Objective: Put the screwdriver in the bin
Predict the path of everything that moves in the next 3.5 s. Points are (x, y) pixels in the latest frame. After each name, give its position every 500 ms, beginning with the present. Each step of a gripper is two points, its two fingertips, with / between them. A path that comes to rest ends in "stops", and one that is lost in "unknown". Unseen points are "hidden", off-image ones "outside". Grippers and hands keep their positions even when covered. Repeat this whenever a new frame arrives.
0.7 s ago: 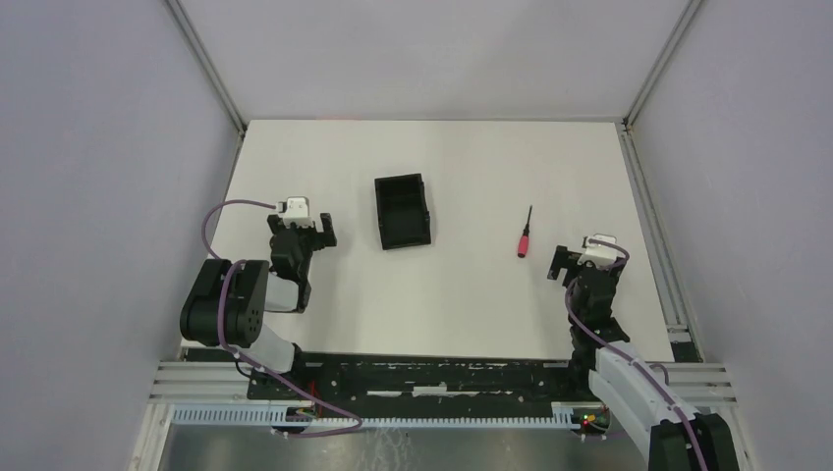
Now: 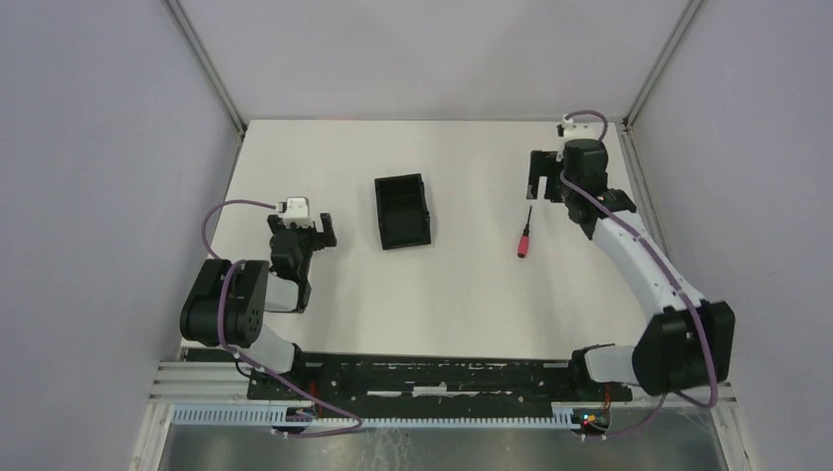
red-handled screwdriver: (525, 233) (527, 231) (528, 210) (465, 189) (400, 199) (405, 215) stops
right gripper: (531, 198)/(586, 202) (527, 219)/(553, 219) (525, 212)/(534, 211) (462, 194)/(471, 191) (398, 203)/(406, 198) (399, 210)/(420, 203) (448, 201)/(498, 196) (523, 247)/(578, 247)

